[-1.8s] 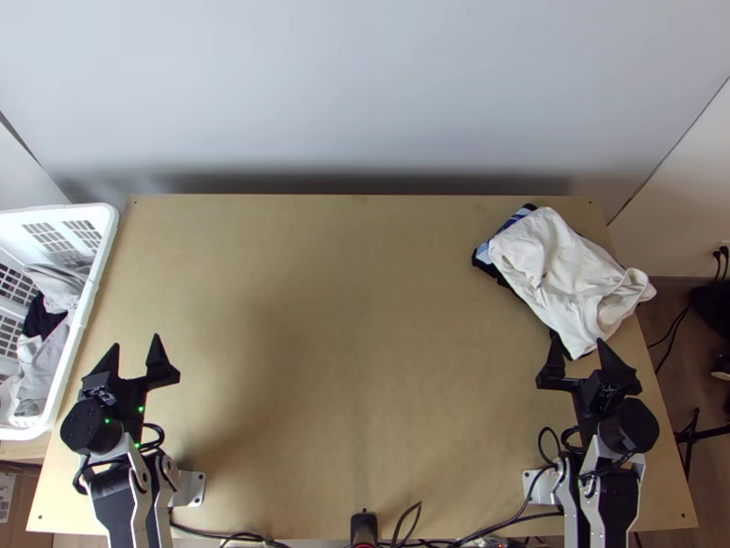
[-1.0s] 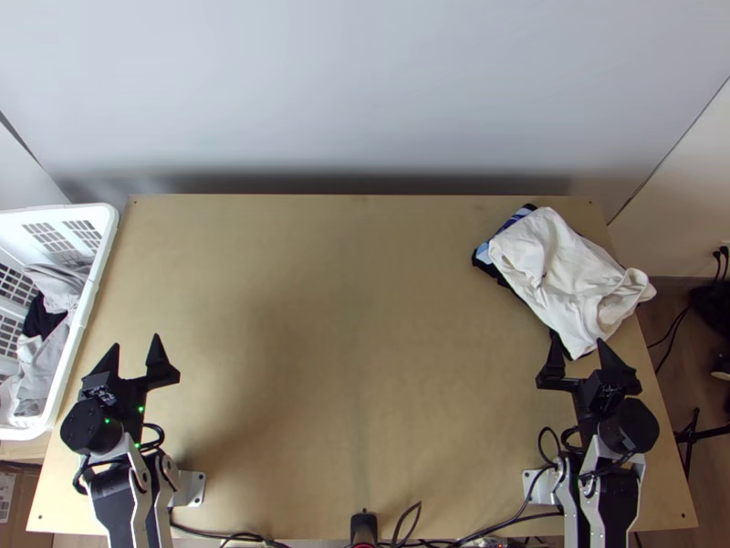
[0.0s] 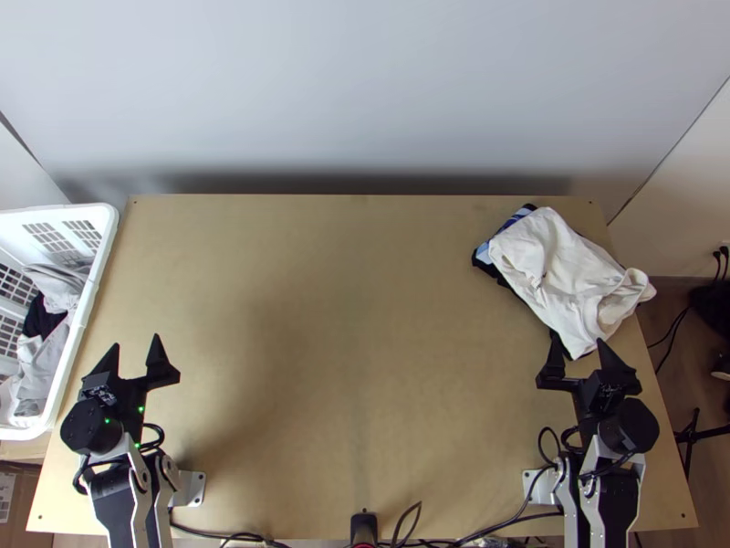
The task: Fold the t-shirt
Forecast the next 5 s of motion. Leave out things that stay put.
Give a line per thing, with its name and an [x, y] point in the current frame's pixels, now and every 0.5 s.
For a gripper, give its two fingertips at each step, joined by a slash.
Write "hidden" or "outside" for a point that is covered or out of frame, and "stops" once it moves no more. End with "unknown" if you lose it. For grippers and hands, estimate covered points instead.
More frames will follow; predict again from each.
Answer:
robot's left gripper: [126, 345]/[167, 337] [126, 345]/[167, 337] [126, 345]/[167, 337] [126, 345]/[167, 337] [126, 345]/[167, 337] [126, 345]/[167, 337] [126, 345]/[167, 337] [127, 345]/[168, 337] [102, 334]/[147, 324] outside/[23, 237] outside/[19, 264]

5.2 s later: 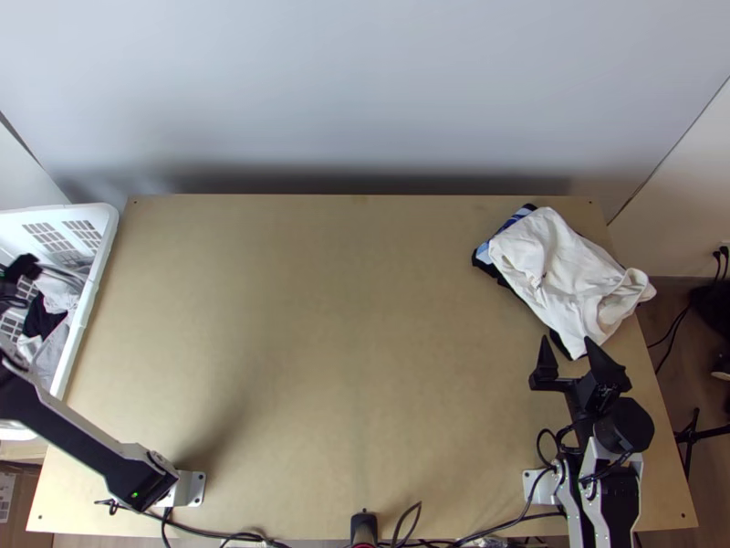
gray t-shirt: [48, 325] [48, 325] [47, 319] [48, 269] [76, 190] [78, 237] [81, 285] [146, 309] [255, 317] [336, 328] [346, 331]
robot's left gripper: [16, 300]/[43, 273] [50, 297]/[76, 275] [69, 304]/[80, 294] outside [86, 158]/[87, 158] [192, 231]/[193, 231] [44, 227]/[45, 227] [140, 253]/[141, 253] [331, 307]/[332, 307] [424, 306]/[449, 322] [314, 216]/[345, 218]
robot's right gripper: [539, 336]/[584, 336] [540, 336]/[585, 336] [542, 336]/[587, 337] [543, 335]/[589, 337] [545, 335]/[590, 338] [548, 334]/[594, 338] [548, 335]/[594, 338] [548, 335]/[594, 339] [548, 335]/[593, 339] [548, 335]/[593, 339] [554, 326]/[602, 328]

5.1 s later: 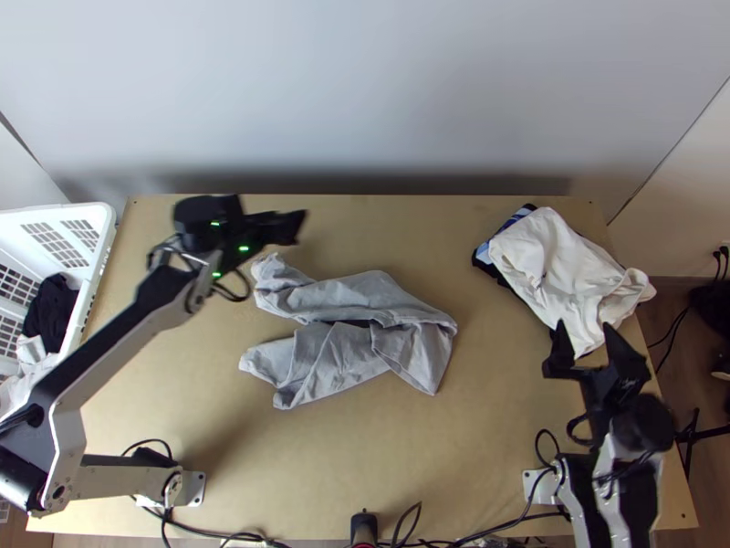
gray t-shirt: [346, 331] [346, 331] [346, 331] [346, 331] [346, 332] [346, 332] [339, 311] [312, 287] [270, 310] [261, 361] [309, 387]
robot's left gripper: [283, 216]/[315, 216] [230, 255]/[264, 254] [235, 273]/[270, 280] [237, 280]/[271, 285] [247, 282]/[278, 289] [257, 299]/[283, 306] [266, 268]/[266, 268] [214, 148]/[214, 148] [72, 134]/[72, 134] outside [171, 240]/[171, 240]
robot's right gripper: [555, 319]/[603, 321] [479, 283]/[523, 274] [431, 292]/[471, 283] [420, 308]/[458, 299] [416, 319]/[451, 311] [413, 328]/[446, 320] [426, 282]/[427, 282] [454, 217]/[456, 216] [537, 227]/[538, 225] [601, 331]/[599, 327] [477, 331]/[478, 330]

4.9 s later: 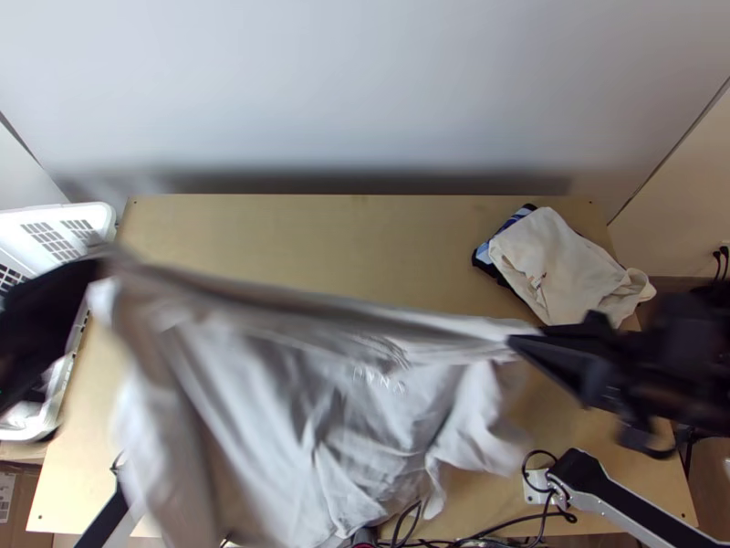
gray t-shirt: [299, 390] [348, 374] [356, 358] [357, 360] [357, 361] [357, 361] [357, 361] [357, 361] [357, 361] [358, 358] [358, 355]
robot's left gripper: [125, 247]/[125, 247] [244, 228]/[244, 228] [288, 211]/[288, 211] [290, 212]/[314, 203] [243, 238]/[273, 232] [221, 341]/[253, 337] [219, 400]/[253, 389] [223, 430]/[258, 421] [237, 460]/[271, 460] [245, 472]/[267, 477] [259, 459]/[259, 459]
robot's right gripper: [500, 338]/[500, 335] [463, 278]/[464, 278] [484, 250]/[485, 251] [470, 242]/[495, 255] [462, 279]/[493, 293] [450, 332]/[485, 342] [449, 351]/[485, 362] [447, 354]/[483, 366] stops

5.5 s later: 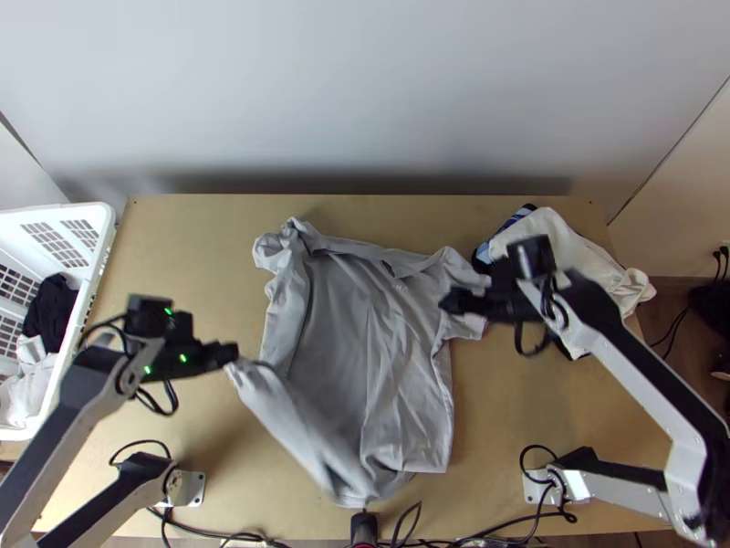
gray t-shirt: [359, 352] [360, 350] [360, 349] [360, 348] [360, 348] [359, 338] [358, 324] [359, 294] [376, 256] [424, 312] [406, 387]
robot's left gripper: [239, 361]/[239, 361] [226, 336]/[226, 336] [245, 347]/[245, 347] [251, 352]/[251, 352] [255, 351]/[255, 351] [254, 349]/[254, 349] [230, 306]/[230, 306] [215, 231]/[215, 231] [228, 184]/[228, 184] [186, 266]/[186, 266] [250, 358]/[250, 358]
robot's right gripper: [433, 306]/[468, 312] [374, 273]/[408, 260] [325, 268]/[351, 240] [305, 260]/[328, 231] [298, 255]/[321, 229] [324, 228]/[325, 228] [369, 202]/[370, 202] [411, 153]/[412, 152] [532, 102]/[533, 101] [689, 212]/[689, 211] [512, 312]/[513, 312]

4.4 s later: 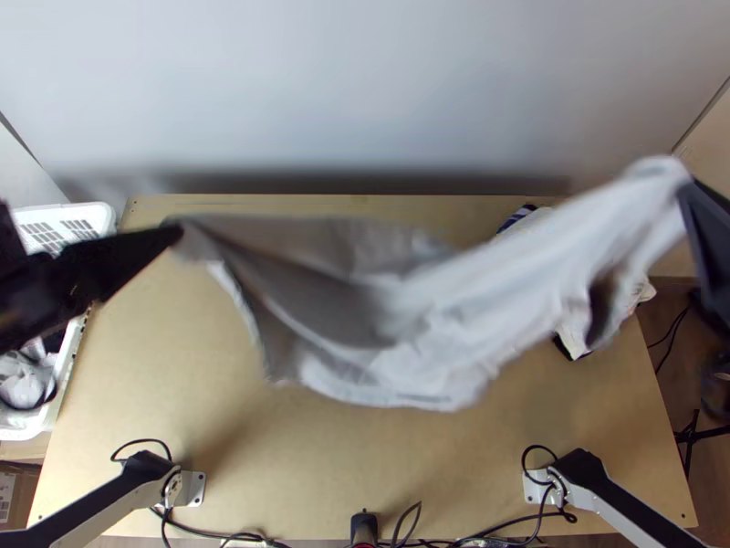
gray t-shirt: [428, 297] [410, 372] [398, 384] [394, 304] [394, 299] [397, 306] [398, 306] [398, 306] [398, 306] [399, 300] [402, 289]
robot's left gripper: [191, 235]/[191, 235] [236, 359]/[236, 359] [267, 302]/[267, 302] [253, 195]/[253, 195] [246, 206]/[246, 206] [267, 269]/[267, 269] [274, 279]/[274, 279] [267, 276]/[267, 276] [266, 273]/[266, 273] [266, 272]/[266, 272] [253, 248]/[253, 248]
robot's right gripper: [679, 177]/[679, 176] [542, 309]/[543, 309] [490, 268]/[490, 268] [518, 186]/[519, 187] [528, 196]/[528, 197] [508, 280]/[521, 292] [499, 226]/[520, 242] [481, 216]/[501, 231] [482, 222]/[502, 237] [483, 234]/[487, 237] [521, 168]/[521, 168]

